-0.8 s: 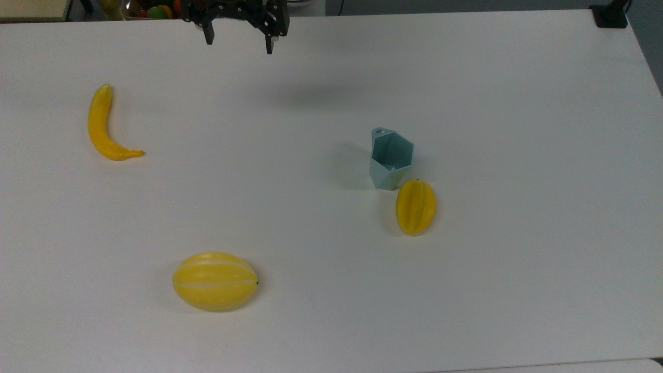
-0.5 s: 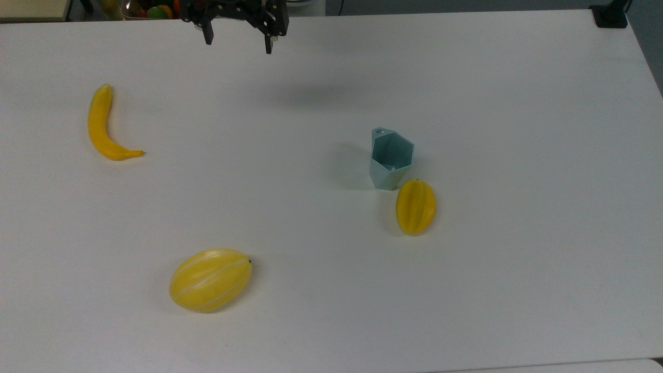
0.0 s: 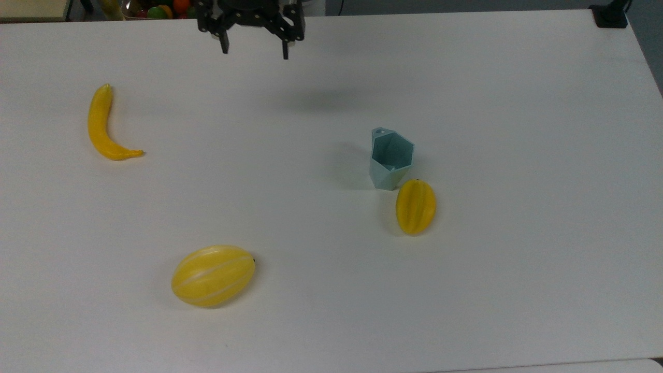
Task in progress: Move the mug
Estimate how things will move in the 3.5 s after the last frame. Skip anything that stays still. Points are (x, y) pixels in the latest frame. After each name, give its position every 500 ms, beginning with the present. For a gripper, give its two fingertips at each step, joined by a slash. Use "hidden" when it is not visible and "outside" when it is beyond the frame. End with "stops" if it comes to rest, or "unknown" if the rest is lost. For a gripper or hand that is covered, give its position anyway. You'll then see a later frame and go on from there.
teal pentagonal mug: (391, 160) (391, 160) (391, 160) (391, 160) (388, 160) (345, 143) (302, 120) (295, 118)
black two-finger gripper: (226, 54)/(286, 59) (307, 93)/(360, 89) (353, 127)/(395, 118) (365, 142)/(389, 134) (371, 140)/(383, 134) (333, 117)/(349, 115) (293, 93)/(312, 93) (271, 84)/(315, 86)

